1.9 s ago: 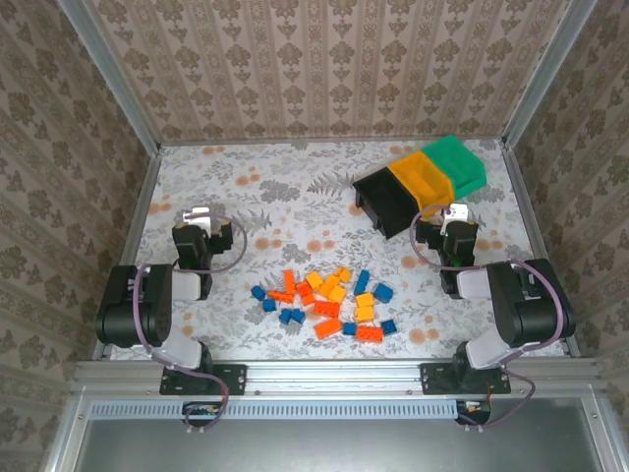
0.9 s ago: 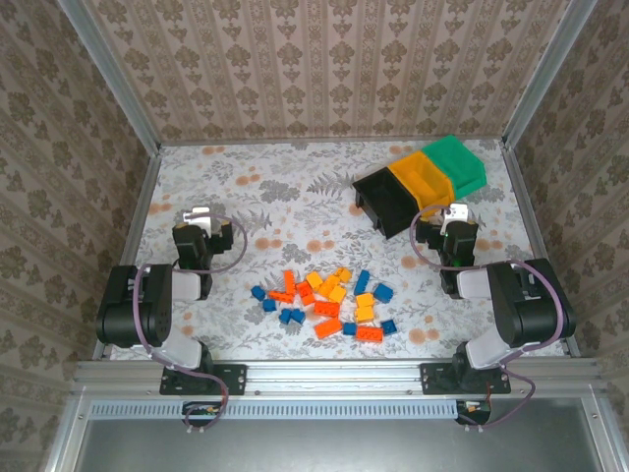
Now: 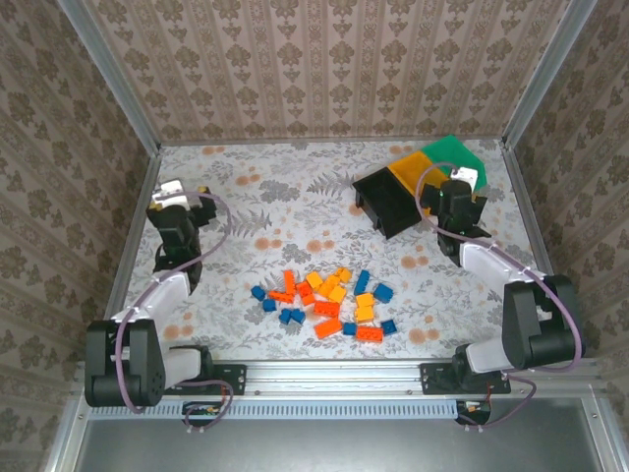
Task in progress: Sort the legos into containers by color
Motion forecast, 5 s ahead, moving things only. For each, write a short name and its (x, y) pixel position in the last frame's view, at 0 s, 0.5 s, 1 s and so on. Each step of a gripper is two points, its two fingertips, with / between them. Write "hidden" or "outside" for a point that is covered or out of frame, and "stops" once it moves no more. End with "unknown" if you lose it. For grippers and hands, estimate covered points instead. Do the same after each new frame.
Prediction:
black, yellow and green joined bins: (421, 186) (421, 186) (423, 188) (403, 193) (350, 211) (334, 220) stops
robot's left gripper: (162, 200)/(198, 190) (157, 214)/(175, 188) (190, 205)/(202, 182) (215, 213)/(232, 193) (203, 225)/(224, 204) (201, 228)/(223, 207) (214, 229)/(238, 212) (228, 247)/(254, 233) (234, 258)/(259, 244) stops
robot's right gripper: (436, 187)/(471, 196) (424, 173)/(449, 184) (396, 191)/(415, 194) (381, 197)/(387, 198) (322, 218)/(329, 218) (307, 226)/(314, 226) (308, 225)/(328, 225) (364, 259)/(385, 259) (375, 279)/(398, 286) (379, 285)/(398, 293) (381, 287)/(395, 292)

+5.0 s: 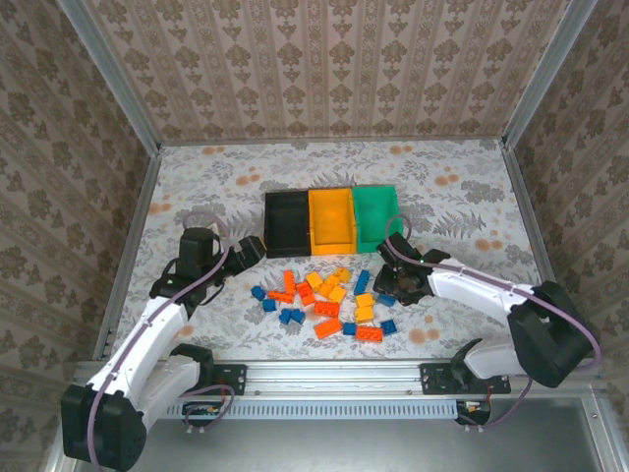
square blue brick: (386, 297) (379, 225) stops
long orange brick: (289, 281) (289, 281) (289, 281) (289, 281) (288, 282) (284, 284) (318, 226) (332, 224) (336, 229) stops
robot's left gripper: (234, 261)/(260, 246) (233, 264)/(259, 249) (231, 267)/(258, 252) (257, 268)/(282, 265) (277, 278)/(296, 278) (285, 275)/(292, 275) (321, 207)/(328, 208) (331, 208)/(343, 209) (313, 192)/(346, 194) (260, 241)/(294, 242) (238, 258)/(271, 253)
robot's right gripper: (381, 287)/(394, 292) (377, 217)/(390, 221) (367, 204)/(388, 208) (375, 210)/(397, 215) (386, 225)/(408, 232) (389, 230)/(412, 237) (396, 239)/(418, 246) (402, 243)/(424, 252) (397, 245)/(420, 253) (373, 269)/(396, 271) (356, 274)/(376, 275)

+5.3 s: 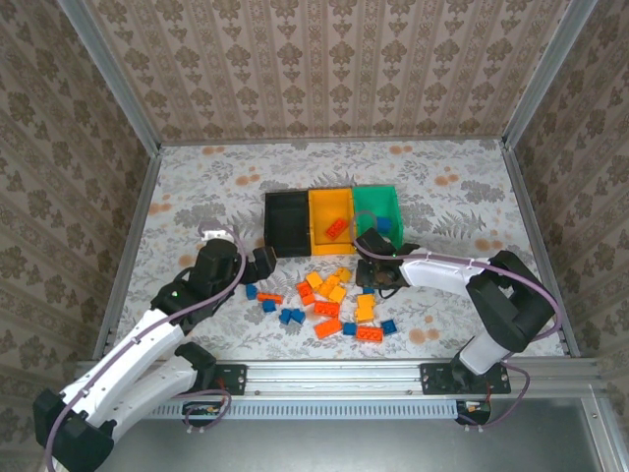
long blue brick: (368, 282) (385, 257) (376, 220) (369, 217) (369, 217) (369, 217) (369, 217) hidden hidden hidden hidden
yellow brick: (366, 300) (366, 300) (366, 300) (366, 300) (366, 300) (366, 300) hidden hidden (292, 234) stops
robot's left gripper: (234, 259)/(267, 252) (232, 259)/(265, 251) (233, 260)/(265, 252) (232, 264)/(264, 255) (232, 267)/(263, 257) (233, 267)/(264, 256) (232, 268)/(263, 257) (227, 270)/(258, 258) (225, 279)/(256, 267) (233, 288)/(260, 278) (243, 289)/(258, 285)
robot's right gripper: (363, 277)/(374, 278) (387, 245)/(394, 246) (374, 206)/(382, 208) (368, 204)/(390, 208) (362, 280)/(386, 279) (354, 295)/(376, 293) (357, 295)/(371, 294) (297, 226)/(310, 224) (266, 214)/(285, 212) (285, 217)/(308, 216) (317, 234)/(341, 233)

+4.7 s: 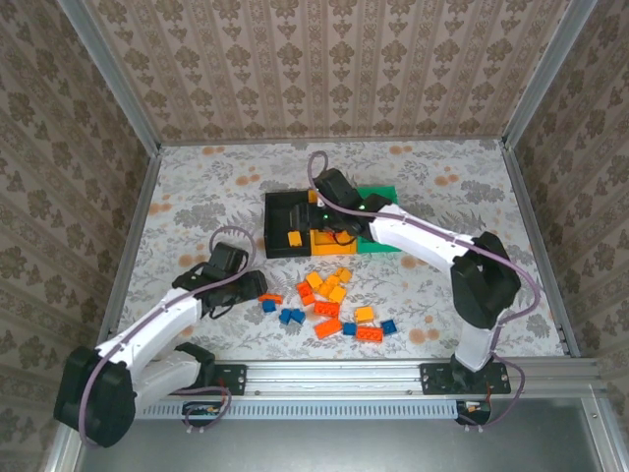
small blue brick: hidden hidden hidden (370, 222) (369, 232) (369, 235) (369, 235) hidden hidden hidden hidden
yellow brick: (365, 314) (365, 314) (365, 314) (365, 314) (365, 314) (365, 314) (365, 314) hidden hidden (283, 228) (283, 228)
robot's left gripper: (239, 291)/(260, 284) (247, 290)/(254, 287) (275, 247)/(281, 246) (367, 209)/(372, 209) (371, 207)/(390, 209) (313, 215)/(346, 219) (255, 250)/(290, 248) (241, 259)/(274, 254) (227, 274)/(259, 266) (239, 286)/(267, 278) (258, 303)/(280, 302)
robot's right gripper: (297, 218)/(320, 218) (328, 237)/(351, 237) (373, 236)/(396, 242) (397, 259)/(420, 265) (397, 263)/(421, 269) (365, 295)/(389, 294) (352, 312)/(374, 307) (356, 301)/(368, 297) (286, 234)/(298, 230) (270, 218)/(293, 212) (289, 218)/(314, 214)

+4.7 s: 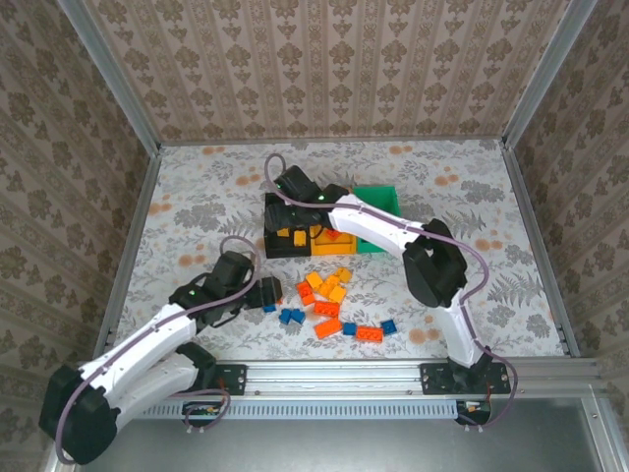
small blue brick: (269, 306) hidden hidden hidden (374, 223) (381, 220) (383, 218) (383, 218) (383, 218) hidden (383, 218)
square blue brick: (388, 326) (388, 326) (388, 326) (388, 326) (388, 326) (388, 326) (388, 326) hidden hidden hidden (371, 218)
robot's left gripper: (250, 293)/(276, 288) (259, 305)/(277, 304) (264, 300)/(273, 299) (320, 243)/(329, 244) (375, 208)/(384, 210) (365, 206)/(391, 212) (308, 234)/(340, 241) (287, 249)/(320, 252) (278, 250)/(312, 252) (265, 262)/(298, 261) (249, 271)/(282, 266)
robot's right gripper: (273, 219)/(297, 213) (298, 215)/(323, 212) (315, 216)/(340, 215) (374, 235)/(399, 239) (399, 257)/(425, 262) (396, 265)/(422, 270) (380, 317)/(405, 314) (388, 322)/(407, 320) (395, 323)/(410, 322) (374, 254)/(384, 255) (366, 204)/(381, 207)

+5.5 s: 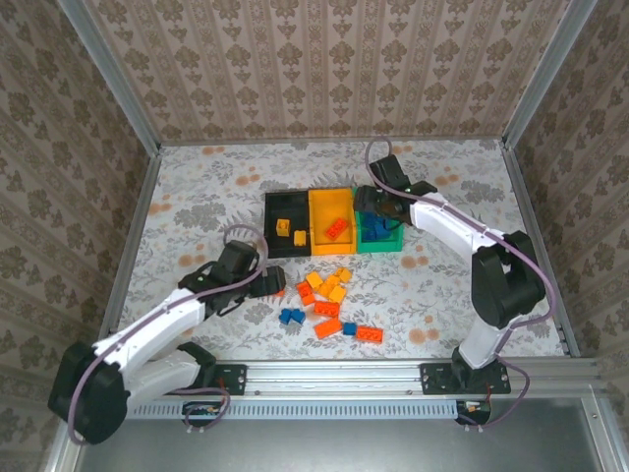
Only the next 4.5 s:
long orange brick: (272, 289) hidden hidden hidden hidden (343, 232) (344, 232) (344, 232) (344, 232) hidden
robot's left gripper: (247, 283)/(278, 278) (256, 289)/(287, 290) (265, 287)/(285, 290) (282, 250)/(303, 253) (322, 210)/(344, 214) (318, 202)/(352, 207) (271, 249)/(305, 252) (251, 262)/(286, 261) (248, 263)/(282, 261) (241, 268)/(275, 264)
robot's right gripper: (362, 201)/(386, 206) (369, 204)/(393, 210) (374, 205)/(398, 212) (384, 218)/(408, 226) (391, 234)/(415, 242) (378, 262)/(403, 265) (353, 290)/(377, 288) (327, 292)/(351, 287) (353, 291)/(374, 288) (351, 285)/(361, 283)

